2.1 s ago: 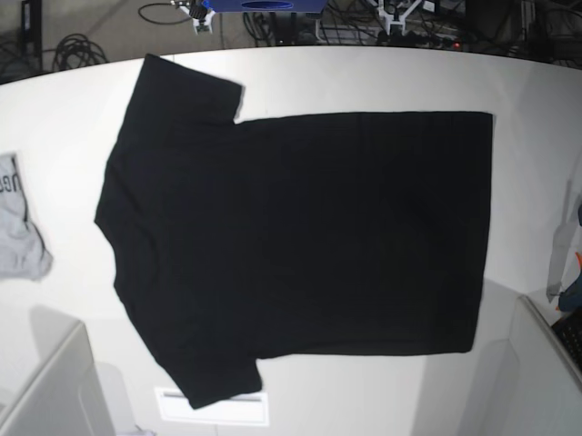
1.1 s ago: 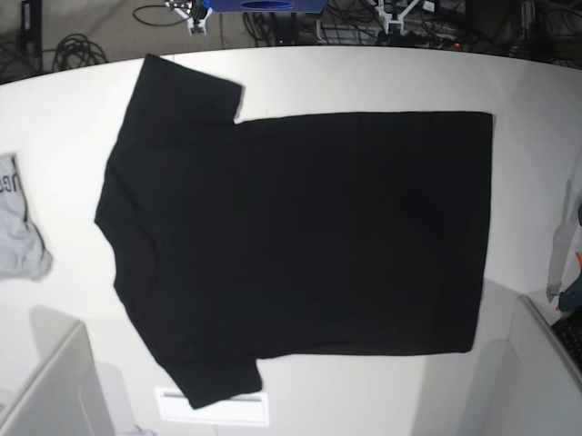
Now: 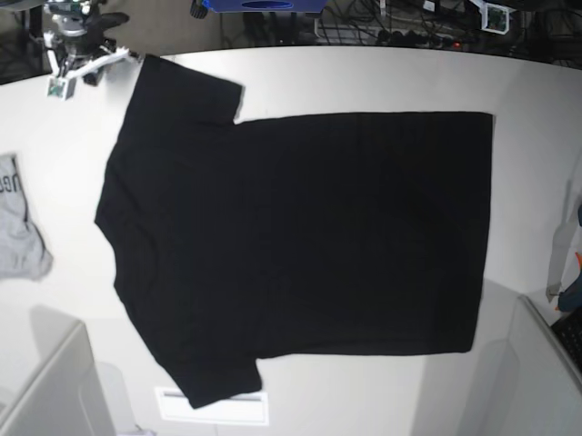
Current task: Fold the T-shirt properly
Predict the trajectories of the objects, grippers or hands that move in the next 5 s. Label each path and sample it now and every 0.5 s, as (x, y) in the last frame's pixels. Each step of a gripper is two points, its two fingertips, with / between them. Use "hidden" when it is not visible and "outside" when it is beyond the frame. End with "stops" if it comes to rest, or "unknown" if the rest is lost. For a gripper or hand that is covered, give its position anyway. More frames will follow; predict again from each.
black T-shirt: (287, 231) (287, 231) (287, 231) (287, 231) (288, 230) (288, 228) (293, 208) (296, 215) (301, 236) (302, 246) (302, 247)
robot's left gripper: (480, 48)/(479, 48) (507, 79)/(487, 81) (507, 86)/(491, 92) (496, 104)/(481, 112) (497, 122)/(484, 132) (477, 129)/(476, 129) (502, 113)/(501, 114) (501, 144)/(500, 144) (518, 167)/(517, 167) (508, 208)/(507, 208) (496, 212)/(496, 213)
robot's right gripper: (91, 86)/(91, 86) (116, 120)/(93, 107) (157, 112)/(133, 108) (151, 108)/(150, 108) (151, 108)/(150, 108) (150, 109)/(149, 109) (128, 86)/(128, 86) (121, 147)/(121, 147) (140, 209)/(139, 209) (151, 231)/(150, 231) (153, 239)/(152, 239)

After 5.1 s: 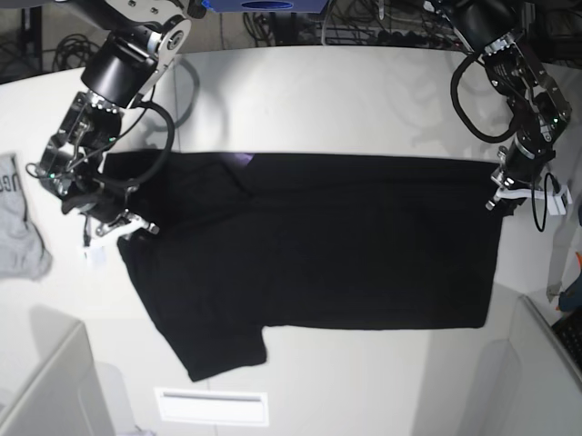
black T-shirt: (302, 247) (302, 247) (302, 247) (302, 247) (306, 211) (310, 173) (319, 154) (329, 148) stops
robot's left gripper: (499, 214)/(499, 215) (552, 188)/(537, 211) (524, 154)/(510, 179) (502, 183)/(490, 200) (503, 174)/(502, 175) (519, 105)/(518, 106) (518, 94)/(516, 95) (571, 77)/(545, 102) outside outside outside
robot's right gripper: (152, 241)/(150, 240) (92, 232)/(72, 218) (117, 153)/(102, 136) (120, 176)/(109, 158) (119, 162)/(119, 160) (122, 73)/(121, 72) (121, 83)/(121, 82) (98, 85)/(87, 67) (134, 222)/(114, 212) (199, 284)/(173, 275) (212, 271)/(195, 269)

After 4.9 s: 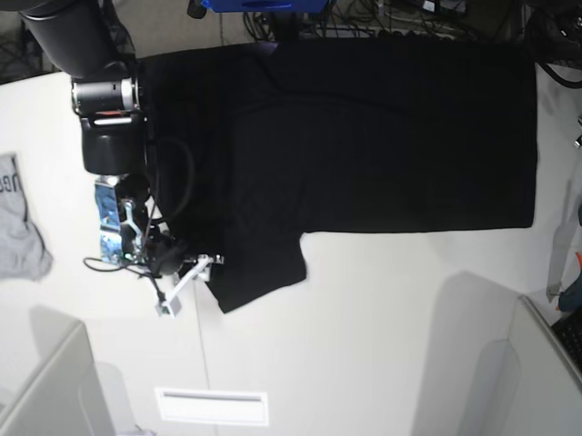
black T-shirt: (329, 148) (329, 148) (329, 148) (326, 150) (321, 154) (316, 171) (308, 150) (311, 142) (314, 135) (315, 131) (316, 128)
robot's left gripper: outside outside/(566, 207) (538, 218)/(520, 233) (529, 228)/(513, 239) (516, 246)/(515, 247) (510, 260)/(509, 261) (506, 228)/(505, 229) (514, 213)/(513, 214) (506, 173)/(505, 173) (528, 180)/(527, 181) (521, 155)/(520, 155)
robot's right gripper: (216, 272)/(190, 269) (204, 268)/(203, 268) (205, 269)/(204, 269) (205, 269)/(204, 269) (174, 275)/(173, 275) (164, 288)/(163, 288) (131, 245)/(130, 245) (133, 199)/(132, 199) (142, 157)/(141, 157) (124, 166)/(123, 166) (136, 138)/(135, 138)

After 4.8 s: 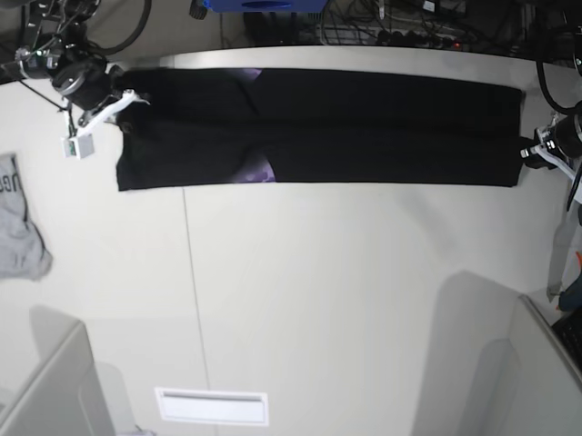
black T-shirt: (316, 128) (316, 127) (316, 126) (316, 126) (316, 140) (306, 190) (301, 185) (301, 185) (301, 185) (298, 182) (268, 183)
robot's left gripper: (527, 165)/(526, 165) (514, 167)/(513, 167) (539, 162)/(531, 165) (530, 161)/(525, 163) (490, 150)/(490, 150) (469, 196)/(469, 196) (550, 203)/(537, 211) (524, 188)/(497, 206) (485, 198)/(475, 203) (489, 199)/(486, 200) (384, 198)/(381, 198)
robot's right gripper: (136, 137)/(135, 137) (146, 128)/(135, 125) (123, 130)/(104, 122) (145, 151)/(139, 151) (150, 156)/(150, 156) (143, 213)/(142, 213) (128, 216)/(128, 216) (181, 194)/(181, 194) stops

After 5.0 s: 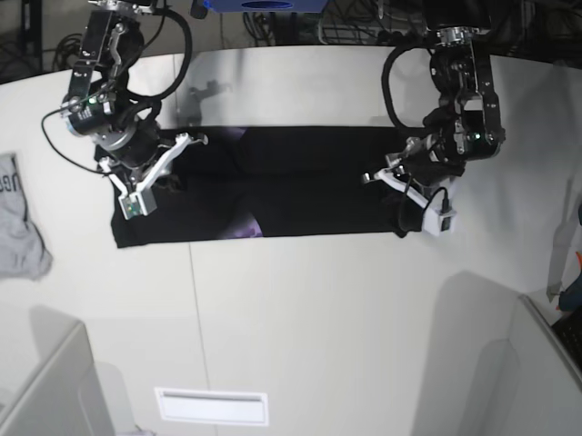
black T-shirt: (268, 183) (254, 184) (251, 184) (251, 184) (251, 184) (251, 184) (251, 184) (251, 184) (247, 182) (222, 185) (243, 185)
robot's left gripper: (384, 198)/(381, 198) (325, 202)/(322, 203) (311, 205)/(308, 206) (311, 204)/(308, 205) (297, 207)/(270, 211) (398, 213)/(398, 213) (496, 177)/(495, 177) (436, 183)/(435, 183) (395, 197)/(394, 197) (342, 194)/(342, 194) (339, 193)/(339, 193)
robot's right gripper: (179, 195)/(179, 195) (179, 194)/(179, 194) (179, 194)/(178, 194) (179, 195)/(178, 195) (179, 195)/(178, 195) (127, 205)/(123, 205) (124, 200)/(92, 195) (140, 200)/(111, 195) (140, 195)/(135, 193) (111, 215)/(108, 215) (192, 217)/(188, 218)

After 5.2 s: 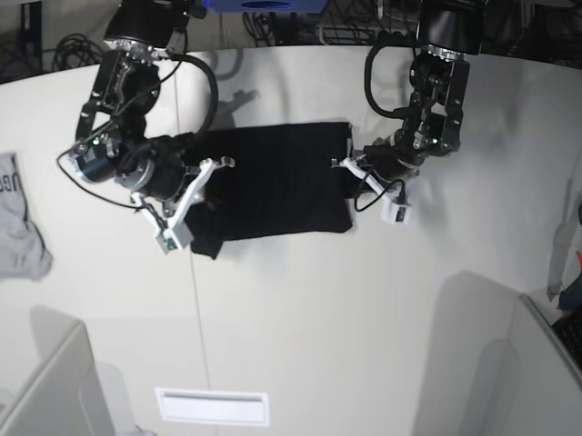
black T-shirt: (256, 184) (277, 183) (280, 183) (280, 183) (281, 183) (282, 183) (285, 181) (289, 180) (290, 180) (290, 179) (296, 175)
robot's left gripper: (345, 191)/(345, 191) (346, 191)/(346, 191) (352, 192)/(351, 192) (441, 163)/(441, 163) (465, 163)/(465, 164) (465, 164)/(465, 164) (466, 165)/(466, 165) (414, 185)/(408, 185) (363, 188)/(332, 191) (346, 187)/(316, 195) (340, 185)/(334, 184)
robot's right gripper: (223, 211)/(219, 212) (293, 210)/(289, 211) (301, 206)/(297, 206) (302, 204)/(298, 204) (309, 203)/(292, 205) (357, 193)/(333, 202) (367, 207)/(343, 228) (253, 205)/(253, 205) (242, 186)/(241, 186) (204, 191)/(204, 191) (155, 189)/(155, 189)

